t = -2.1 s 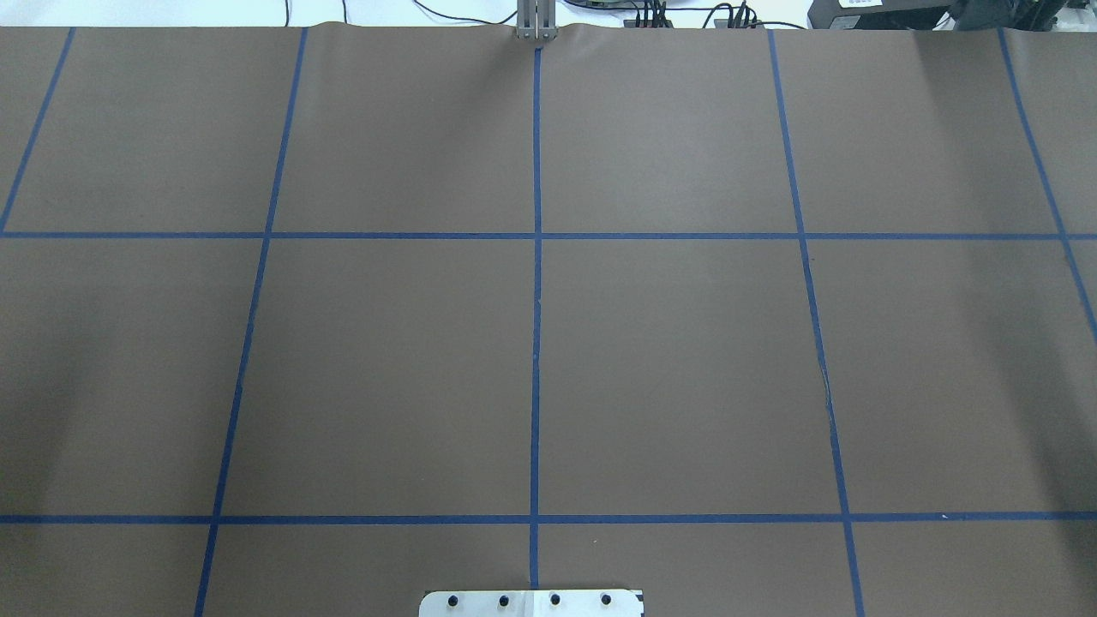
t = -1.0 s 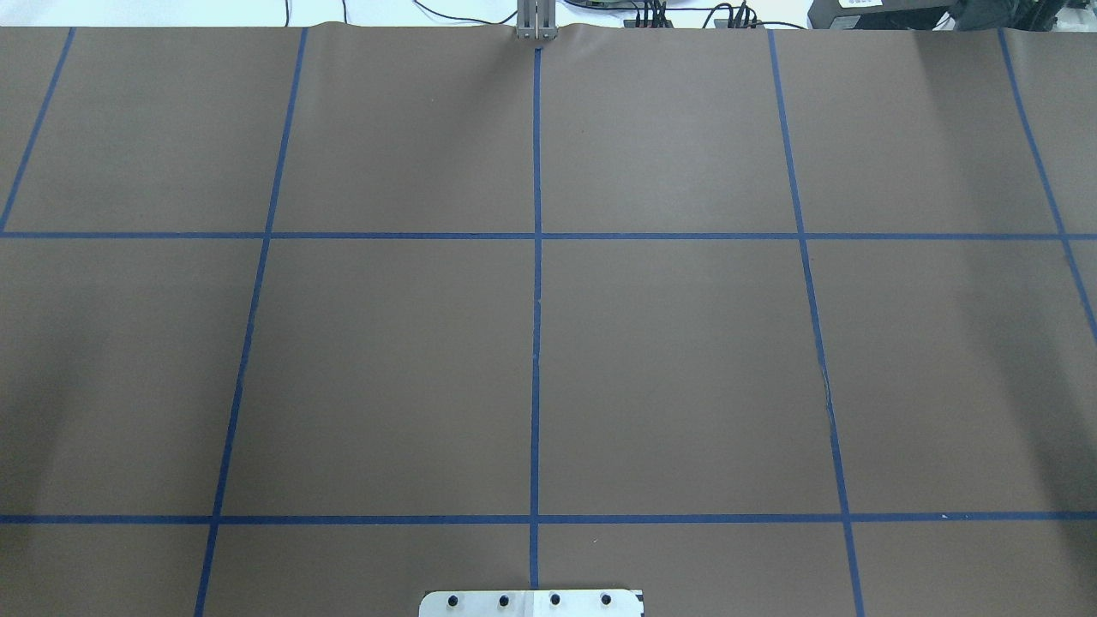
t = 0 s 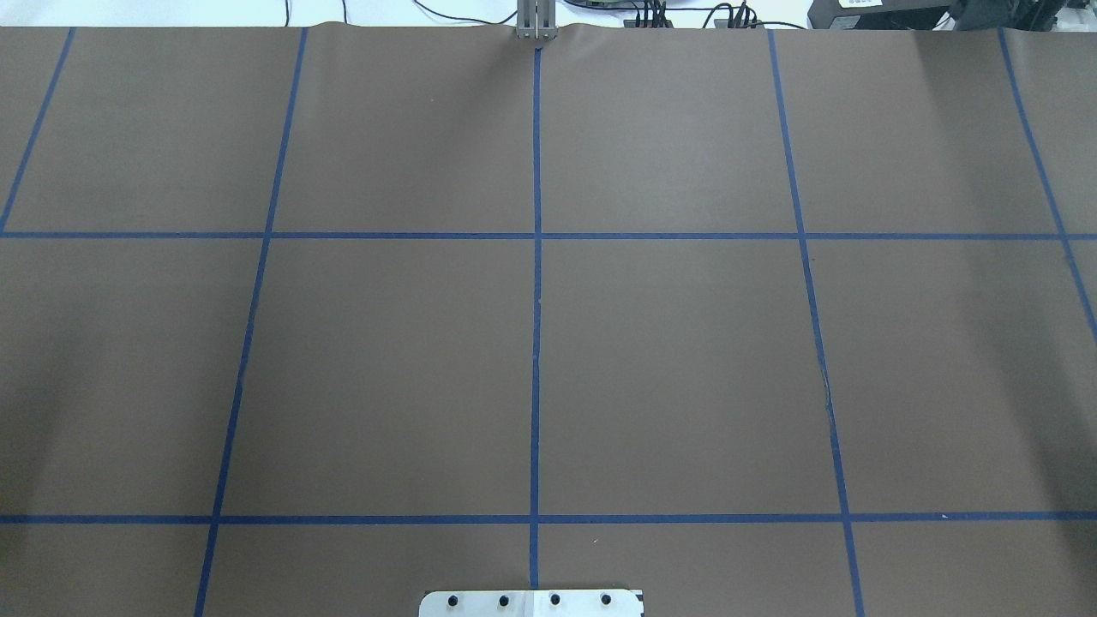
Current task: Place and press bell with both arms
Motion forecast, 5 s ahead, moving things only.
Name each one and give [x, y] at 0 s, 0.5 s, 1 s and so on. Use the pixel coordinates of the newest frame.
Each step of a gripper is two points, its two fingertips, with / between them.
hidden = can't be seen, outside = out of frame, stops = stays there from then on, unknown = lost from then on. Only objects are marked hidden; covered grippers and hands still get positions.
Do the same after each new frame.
light blue bell: hidden hidden hidden hidden [77, 438] [268, 311] [408, 279] [506, 299] [538, 311] stops
robot's left gripper: outside outside outside outside [87, 413]/[123, 420] [266, 291]/[312, 295] [432, 273]/[479, 275] [507, 297]/[551, 297] [515, 310]/[559, 310] stops

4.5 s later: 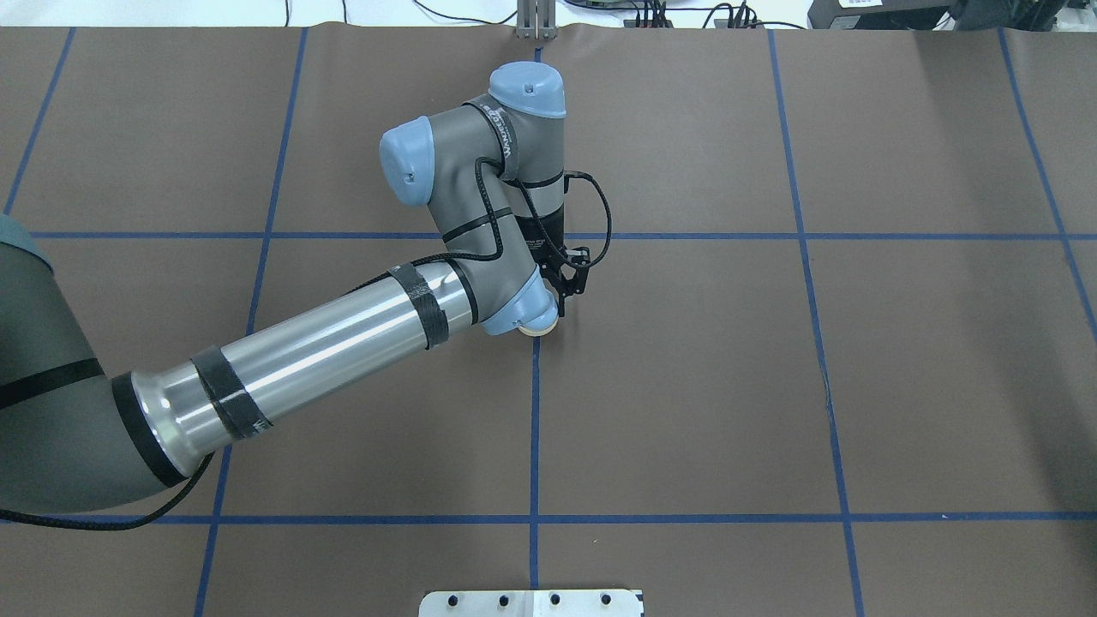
robot's left gripper: [513, 312]/[556, 312] [510, 313]/[556, 313] [505, 288]/[564, 287] [409, 247]/[474, 241] [235, 236]/[302, 230] [186, 231]/[254, 226] [177, 233]/[245, 228] [176, 233]/[244, 228] [177, 231]/[244, 227] [174, 227]/[242, 222] [144, 222]/[212, 219]
robot's right gripper: outside outside [1084, 267]/outside [896, 212]/[957, 206] [691, 260]/[724, 260] [560, 285]/[560, 285] [532, 295]/[532, 295] [534, 305]/[534, 305] [537, 308]/[537, 308] [539, 297]/[539, 297] [665, 267]/[665, 267]

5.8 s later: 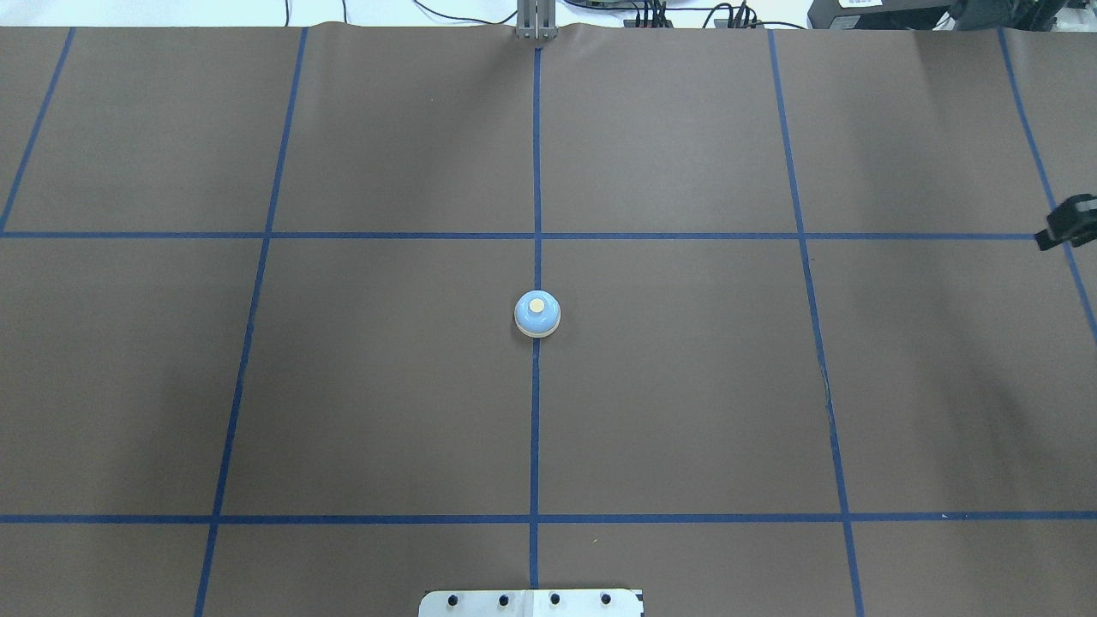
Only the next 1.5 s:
robot's right gripper: [1043, 245]/[1073, 241] outside outside outside

